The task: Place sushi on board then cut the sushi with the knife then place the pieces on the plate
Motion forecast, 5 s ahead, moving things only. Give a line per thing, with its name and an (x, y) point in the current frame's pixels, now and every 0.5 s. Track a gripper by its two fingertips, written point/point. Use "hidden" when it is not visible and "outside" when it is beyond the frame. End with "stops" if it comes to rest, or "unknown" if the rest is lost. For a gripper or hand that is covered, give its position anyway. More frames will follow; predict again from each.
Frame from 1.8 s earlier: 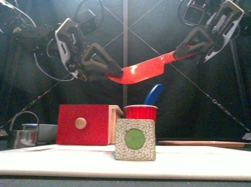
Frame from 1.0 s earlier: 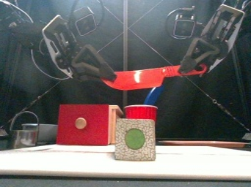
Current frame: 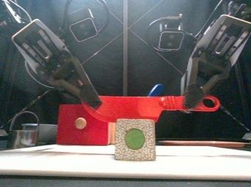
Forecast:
red plastic knife: (148, 108) (150, 109) (149, 120) (149, 132) (148, 103) (151, 99) (152, 113) (152, 127) (149, 135) (150, 108) (153, 98)
left gripper: (99, 106)/(98, 103) (101, 106)/(99, 104) (102, 117)/(100, 115) (103, 128)/(101, 126) (105, 94)/(103, 93) (103, 96)/(101, 94) (101, 111)/(100, 109) (100, 125)/(99, 122) (100, 134)/(99, 131) (101, 103)/(100, 101) (103, 99)/(102, 97)
right gripper: (188, 108)/(186, 110) (189, 110)/(186, 111) (187, 122)/(184, 122) (186, 135)/(182, 134) (182, 109)/(180, 110) (193, 100)/(189, 102) (197, 114)/(193, 115) (197, 130)/(193, 129) (193, 139)/(189, 137) (191, 115)/(188, 116) (199, 97)/(195, 99)

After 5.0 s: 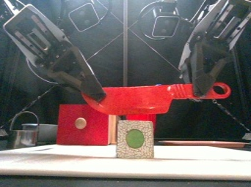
red plastic knife: (153, 98) (153, 106) (153, 115) (152, 132) (152, 104) (148, 104) (146, 109) (145, 110) (145, 124) (144, 130) (144, 117)
left gripper: (103, 98)/(102, 96) (102, 106)/(101, 104) (101, 114)/(100, 111) (97, 131)/(97, 127) (103, 101)/(101, 98) (103, 101)/(102, 99) (102, 107)/(101, 105) (101, 108)/(99, 106) (98, 123)/(97, 120) (97, 129)/(97, 126) (102, 113)/(101, 111)
right gripper: (199, 96)/(195, 98) (200, 106)/(196, 108) (202, 116)/(197, 117) (201, 136)/(196, 135) (198, 108)/(194, 109) (189, 107)/(186, 108) (185, 111)/(182, 112) (184, 114)/(181, 114) (185, 128)/(182, 127) (185, 135)/(181, 133) (180, 124)/(178, 123)

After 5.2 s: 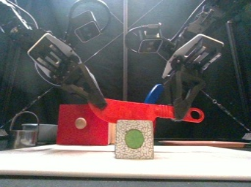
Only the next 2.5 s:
red plastic knife: (144, 112) (143, 116) (140, 126) (139, 129) (136, 113) (131, 91)
left gripper: (104, 107)/(103, 105) (104, 112)/(102, 110) (100, 125)/(99, 123) (99, 127)/(98, 125) (103, 109)/(102, 107) (110, 83)/(108, 82)
right gripper: (178, 120)/(176, 119) (176, 121)/(174, 120) (174, 131)/(171, 129) (172, 134)/(170, 133) (167, 120)/(165, 118) (160, 99)/(158, 98)

